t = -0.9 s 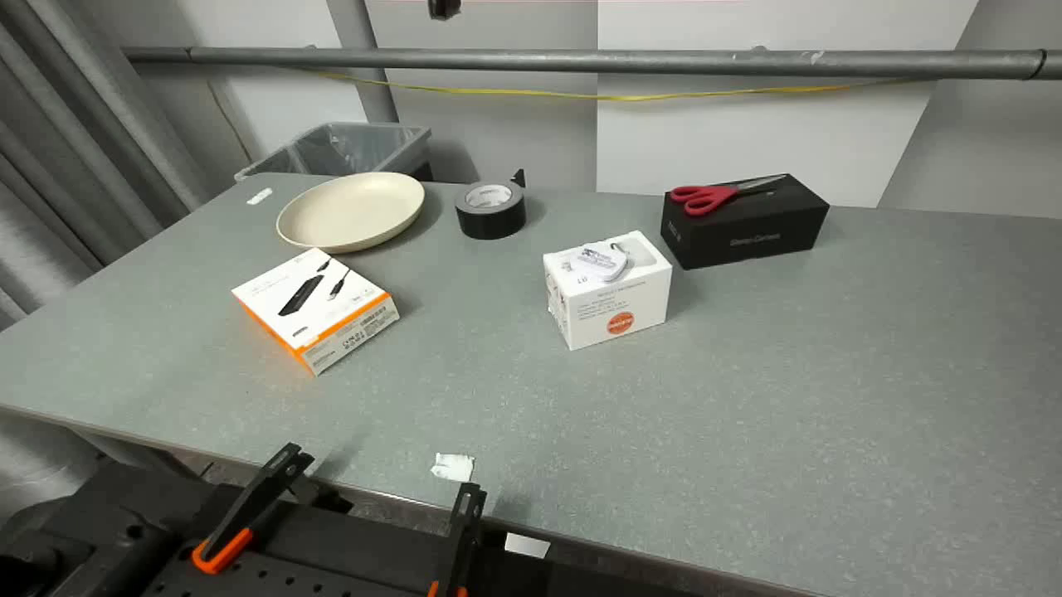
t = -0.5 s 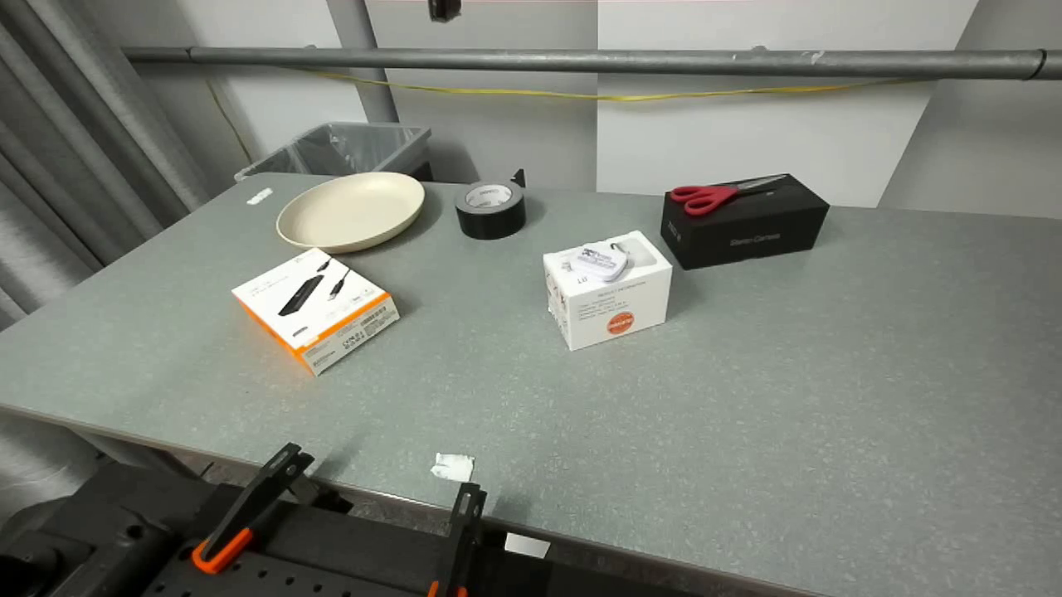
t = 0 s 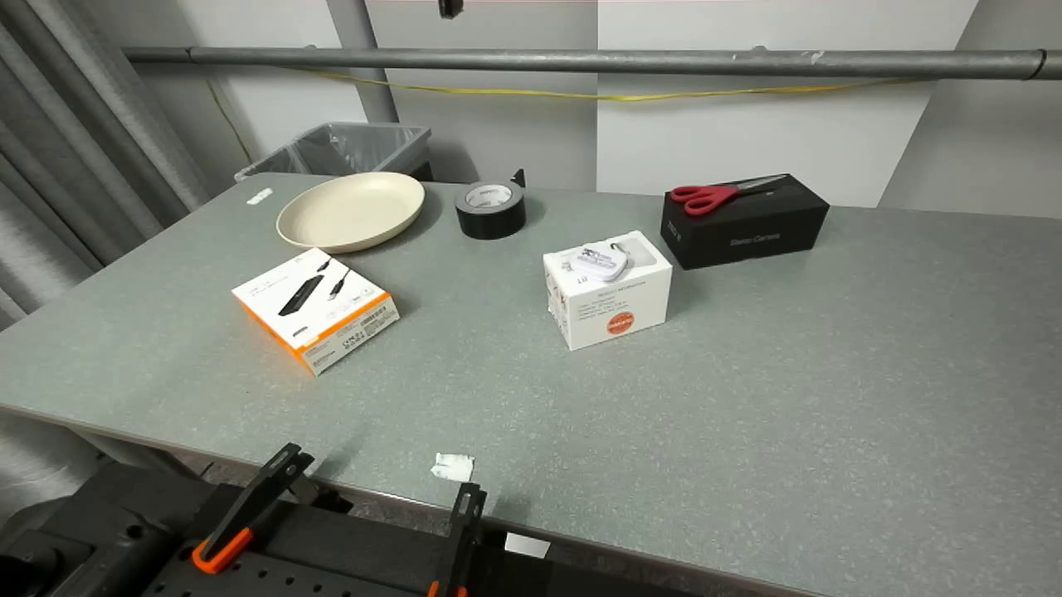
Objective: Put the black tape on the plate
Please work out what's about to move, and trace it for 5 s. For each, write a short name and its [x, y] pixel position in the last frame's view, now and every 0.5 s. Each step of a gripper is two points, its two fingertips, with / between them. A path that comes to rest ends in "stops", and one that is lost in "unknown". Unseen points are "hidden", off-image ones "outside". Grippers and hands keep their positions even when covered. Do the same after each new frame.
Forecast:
black tape roll: [491, 209] [491, 209] [491, 209] [491, 209] [491, 209] [491, 209] [491, 209] [491, 209] [473, 187] [409, 161] [368, 182]
robot gripper: [375, 0]/[450, 17] [378, 40]/[467, 54] [388, 64]/[467, 78] [411, 112]/[473, 126] [427, 143]/[479, 157] [430, 158]/[479, 172] [439, 179]/[477, 190] [454, 198]/[476, 203] [442, 178]/[458, 183] [375, 154]/[393, 157] [333, 177]/[351, 177]

